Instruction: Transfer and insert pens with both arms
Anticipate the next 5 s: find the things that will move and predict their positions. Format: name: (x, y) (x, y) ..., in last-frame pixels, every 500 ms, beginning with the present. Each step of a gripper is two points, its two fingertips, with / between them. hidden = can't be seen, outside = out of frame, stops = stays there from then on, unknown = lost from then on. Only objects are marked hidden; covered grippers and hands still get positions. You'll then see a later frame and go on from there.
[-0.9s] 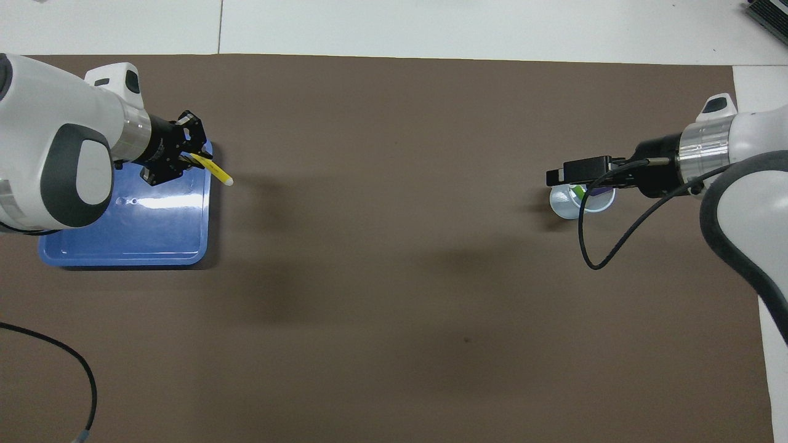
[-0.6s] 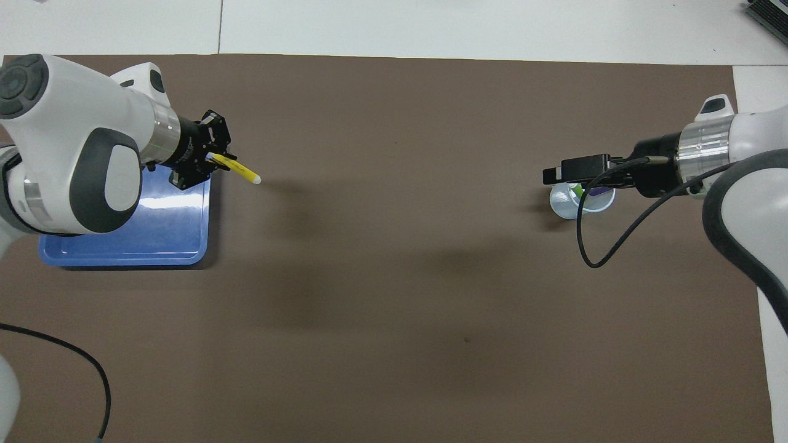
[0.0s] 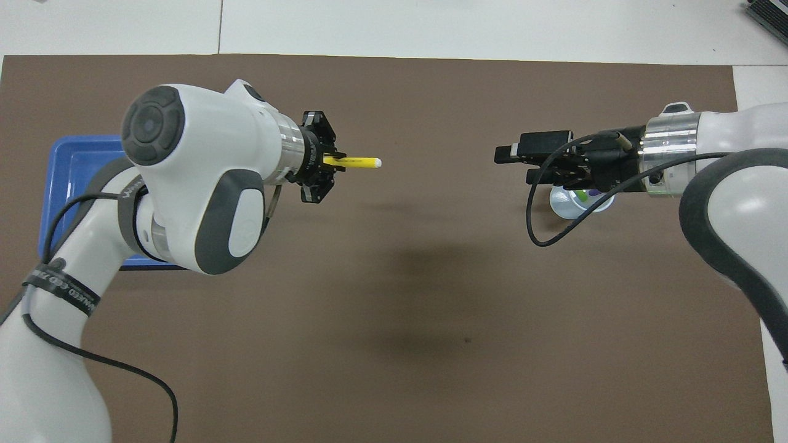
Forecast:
yellow pen: (350, 161) (396, 169) (441, 173) (453, 163) (461, 168) (464, 168) (465, 166) (470, 165) (480, 161) (545, 164) (598, 169)
robot's left gripper: (336, 154)/(335, 164) (402, 169)/(402, 179) (424, 165)/(425, 176) (441, 154)/(442, 165) (448, 158)/(449, 169) (450, 159)/(451, 170) (452, 158)/(452, 169) (452, 157)/(453, 168) (440, 136)/(444, 181) (376, 109)/(387, 165) (337, 92)/(348, 149)
robot's right gripper: (527, 177)/(498, 157) (491, 171)/(459, 155) (492, 168)/(460, 159) (484, 168)/(458, 162) (485, 168)/(463, 162) (487, 167)/(472, 163) (481, 166)/(473, 164) (481, 165)/(474, 163) (511, 158)/(504, 157) (570, 161)/(561, 163) (620, 163)/(610, 166)

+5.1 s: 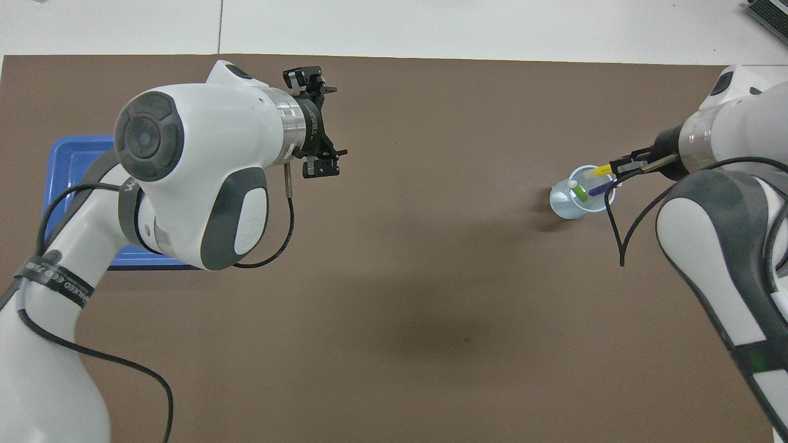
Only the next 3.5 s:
yellow pen: (602, 170) (599, 177) (588, 185) stops
robot's left gripper: (329, 90)/(340, 147) (268, 107)/(263, 162) (210, 138)/(182, 186) (188, 171)/(140, 206) (150, 201)/(89, 226) (147, 206)/(84, 224) (151, 208)/(87, 220) (151, 210)/(87, 218)
robot's right gripper: (624, 163)/(614, 166) (625, 170)/(615, 173) (612, 174)/(599, 178) (655, 170)/(606, 182) (718, 198)/(659, 212) (734, 210)/(672, 225) (729, 217)/(667, 233) (722, 221)/(660, 231)

